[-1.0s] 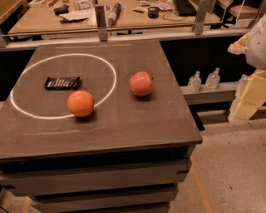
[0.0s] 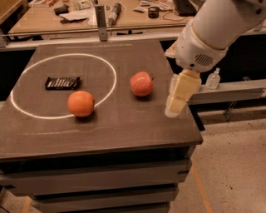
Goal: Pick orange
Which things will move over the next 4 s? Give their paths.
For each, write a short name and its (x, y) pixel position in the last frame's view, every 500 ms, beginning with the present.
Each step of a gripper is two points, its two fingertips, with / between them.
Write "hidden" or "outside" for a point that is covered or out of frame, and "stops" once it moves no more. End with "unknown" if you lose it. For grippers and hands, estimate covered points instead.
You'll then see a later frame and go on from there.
robot gripper: (171, 114)/(167, 54) (133, 110)/(129, 52) (106, 111)/(102, 55) (98, 119)/(95, 64) (90, 127)/(88, 74) (85, 132)/(84, 83) (84, 128)/(84, 89) (83, 125)/(84, 95) (86, 116)/(86, 89)

